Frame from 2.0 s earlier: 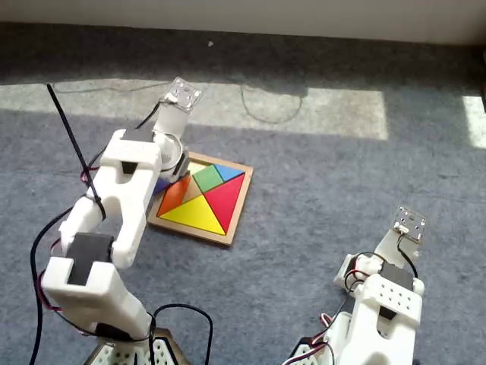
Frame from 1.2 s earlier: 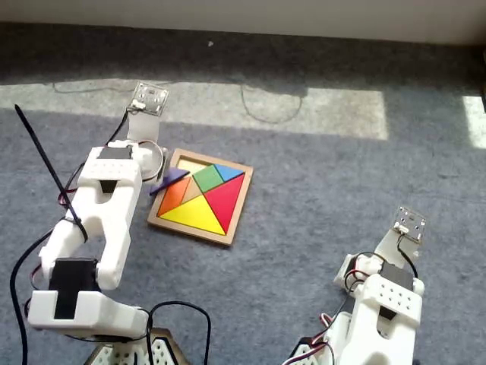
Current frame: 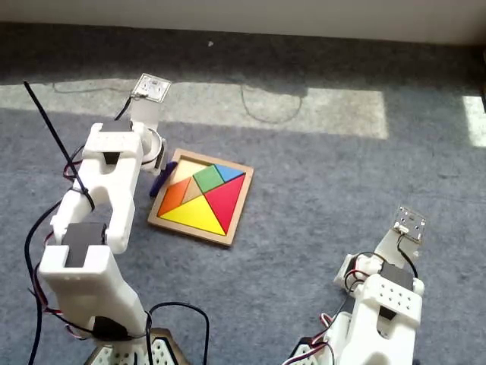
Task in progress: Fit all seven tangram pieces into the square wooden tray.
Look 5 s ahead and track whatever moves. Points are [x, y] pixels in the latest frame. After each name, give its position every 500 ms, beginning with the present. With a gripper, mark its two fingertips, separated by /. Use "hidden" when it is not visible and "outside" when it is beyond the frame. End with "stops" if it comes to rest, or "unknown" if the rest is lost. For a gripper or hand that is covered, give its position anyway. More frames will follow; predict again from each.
purple triangle tangram piece: [162, 177] [181, 187] [181, 188] [181, 184] [182, 178] [183, 176] [182, 170] hidden [183, 169] stops
left gripper: [156, 176]/[150, 175] [172, 189]/[166, 187] [167, 197]/[161, 195] [169, 196]/[163, 194] [173, 187]/[166, 185] [171, 194]/[165, 192] [174, 201]/[168, 198] [185, 198]/[178, 196] [165, 189]/[159, 187] [168, 188]/[162, 186] [170, 187]/[164, 185]

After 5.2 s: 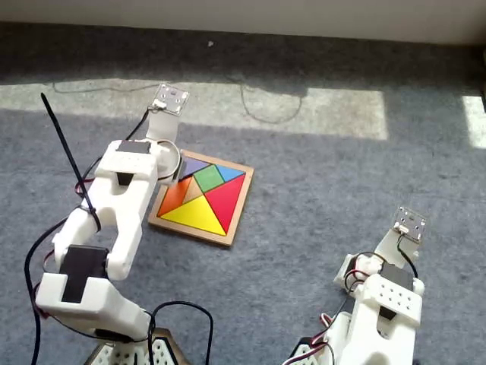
left gripper: [172, 186]/[166, 185] [172, 186]/[166, 185] [176, 190]/[170, 188] [178, 200]/[171, 197] [171, 212]/[165, 210] [167, 216]/[161, 214] [165, 216]/[159, 214] [167, 207]/[161, 207] [168, 214]/[161, 214] [165, 234]/[158, 234] [162, 254]/[155, 253]
right gripper: [345, 286]/[339, 283] [345, 286]/[339, 283] [345, 286]/[339, 283] [345, 286]/[339, 283] [345, 286]/[339, 283] [345, 286]/[339, 283] [345, 286]/[339, 283] [340, 284]/[334, 282] [334, 281]/[328, 278] [330, 277]/[324, 275] [327, 273]/[320, 271]

